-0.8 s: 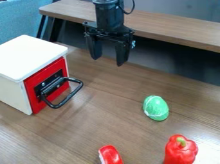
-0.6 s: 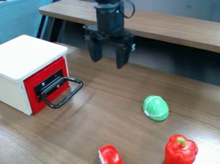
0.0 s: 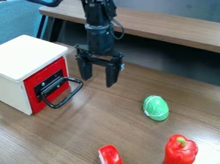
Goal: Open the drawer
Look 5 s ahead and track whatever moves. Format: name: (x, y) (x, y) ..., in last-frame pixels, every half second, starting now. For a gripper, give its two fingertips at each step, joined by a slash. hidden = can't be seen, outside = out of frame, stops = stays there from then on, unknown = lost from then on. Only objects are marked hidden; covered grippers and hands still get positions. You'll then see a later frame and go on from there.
wooden drawer with red front and black handle: (30, 78) (30, 78) (30, 78) (30, 78) (30, 78) (31, 79) (42, 83) (55, 89) (62, 92) (64, 94) (65, 94)
black robot gripper: (86, 79)/(109, 86) (73, 87)/(93, 98) (68, 92)/(87, 104) (64, 94)/(83, 107) (59, 99)/(77, 111) (60, 104)/(78, 116) (74, 112)/(91, 125) (92, 119)/(107, 133) (102, 124)/(116, 139) (96, 113)/(114, 127) (93, 106)/(112, 120)

